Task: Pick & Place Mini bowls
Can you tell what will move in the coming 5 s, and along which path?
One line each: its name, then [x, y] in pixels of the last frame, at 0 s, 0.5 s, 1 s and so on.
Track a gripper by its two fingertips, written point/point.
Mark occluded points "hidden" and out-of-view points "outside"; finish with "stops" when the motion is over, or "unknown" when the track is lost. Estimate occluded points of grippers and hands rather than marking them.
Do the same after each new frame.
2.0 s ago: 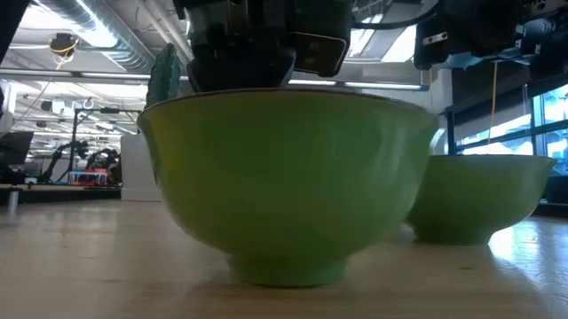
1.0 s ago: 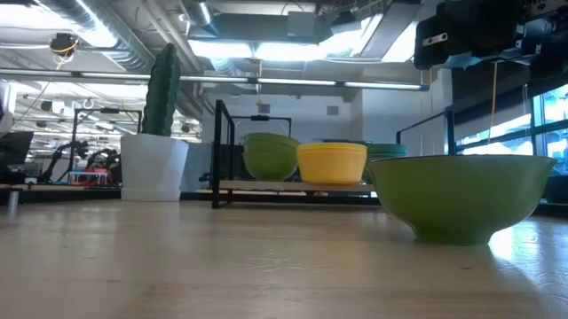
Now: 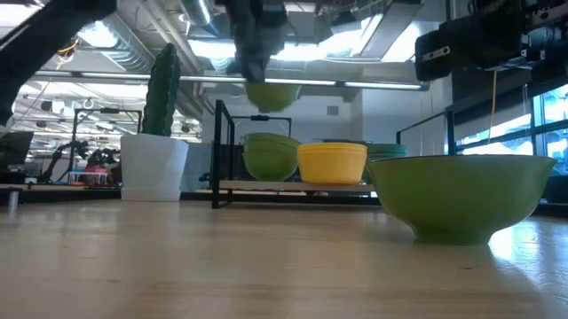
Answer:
green bowl: [272, 94] [270, 126] [272, 148] [275, 151] stops
robot's left gripper: [261, 90]/[261, 90] [260, 119]/[260, 119] [261, 138]/[261, 138] [267, 142]/[267, 142] [266, 143]/[268, 142] [260, 123]/[264, 121] [217, 15]/[218, 10] [179, 34]/[179, 34] [169, 59]/[169, 58] [153, 59]/[153, 59] [143, 53]/[143, 53]
robot's right gripper: [438, 23]/[437, 24] [440, 32]/[439, 33] [440, 32]/[439, 33] [440, 32]/[439, 33] [440, 32]/[439, 33] [440, 33]/[439, 34] [441, 42]/[439, 43] [428, 51]/[426, 52] [424, 52]/[423, 53] [429, 56]/[427, 57] [435, 51]/[433, 51]

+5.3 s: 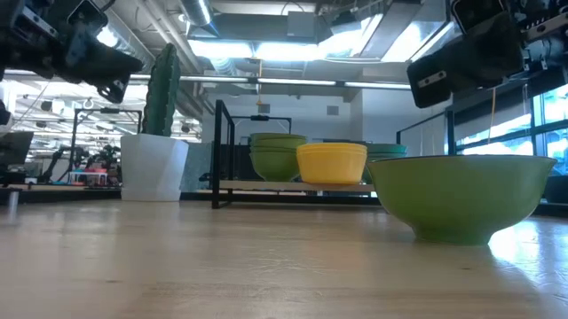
robot's left gripper: [141, 66]/[141, 66] [146, 51]/[146, 51] [115, 60]/[114, 60] [8, 83]/[7, 83] outside outside outside outside outside [101, 13]/[100, 12] [101, 81]/[100, 81]
robot's right gripper: [431, 53]/[430, 53] [429, 47]/[428, 47] [418, 56]/[417, 57] [420, 65]/[419, 66] stops

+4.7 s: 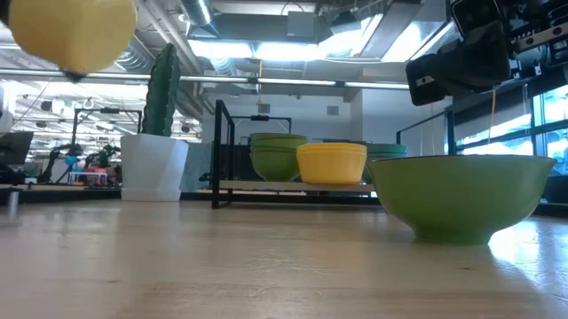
yellow bowl: [73, 19] [71, 35] [70, 48] hidden hidden [317, 69] [329, 110] [326, 123] [326, 128] [328, 134] [330, 154]
robot's left gripper: [108, 54]/[108, 54] [99, 88]/[99, 88] [121, 77]/[121, 77] outside [268, 14]/[268, 13] [314, 72]/[314, 72] [317, 123]/[317, 123] [318, 126]/[318, 126] [319, 131]/[319, 131] [322, 130]/[323, 130] [323, 109]/[326, 105]
robot's right gripper: [420, 63]/[419, 64] [420, 64]/[419, 64] [420, 63]/[419, 64] [414, 67]/[413, 68] [405, 73]/[404, 74] [405, 73]/[404, 74] [405, 73]/[404, 74] [405, 73]/[404, 74] [404, 68]/[402, 68] stops

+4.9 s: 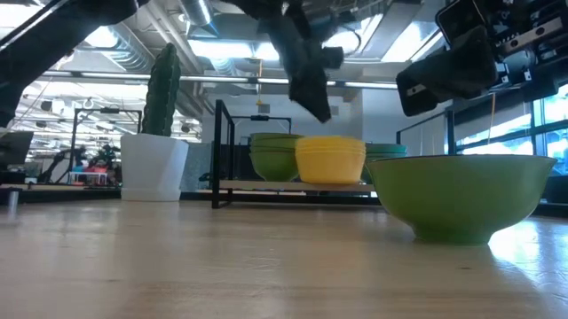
green bowl: [461, 196] [461, 196] [461, 196] [461, 196] [461, 196] [461, 196] [461, 194] [466, 195] [459, 195] [333, 47] [293, 74]
robot's left gripper: [324, 124]/[327, 122] [260, 9]/[260, 9] outside [164, 23]/[164, 23] [160, 39]/[160, 39] [156, 58]/[155, 58] [155, 63]/[155, 63] [155, 69]/[154, 68] [154, 71]/[154, 71] [154, 74]/[154, 74] [157, 76]/[157, 76]
robot's right gripper: [404, 68]/[403, 69] [421, 55]/[419, 56] [425, 38]/[424, 39] [414, 48]/[412, 48] [433, 35]/[432, 36] [460, 81]/[453, 90] [452, 161]/[440, 174] [456, 200]/[440, 206] [431, 197]/[431, 198] [314, 31]/[314, 33] [289, 65]/[289, 66]

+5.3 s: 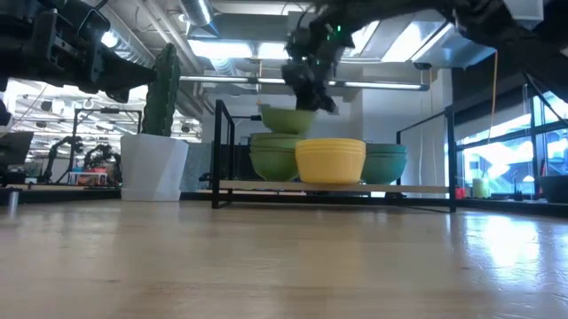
green bowl: [287, 122] [283, 129] [279, 144] stops
robot's left gripper: [158, 77]/[158, 77] [157, 79]/[157, 78] [157, 82]/[157, 81] [156, 85]/[156, 85] [155, 82]/[155, 82] [148, 70]/[148, 70] [150, 72]/[150, 72] [148, 69]/[148, 69] [149, 64]/[149, 64] stops
robot's right gripper: [295, 116]/[295, 117] [293, 127]/[294, 127] [290, 138]/[290, 139] [286, 124]/[292, 129] [278, 2]/[277, 7] outside [429, 31]/[429, 31] [453, 38]/[453, 39] [455, 52]/[451, 55] [457, 79]/[453, 82] [460, 97]/[456, 100]

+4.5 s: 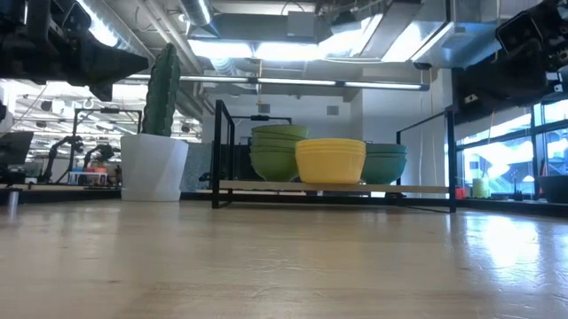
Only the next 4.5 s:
robot's right gripper: [457, 81]/[453, 84] [461, 99]/[456, 101] stops

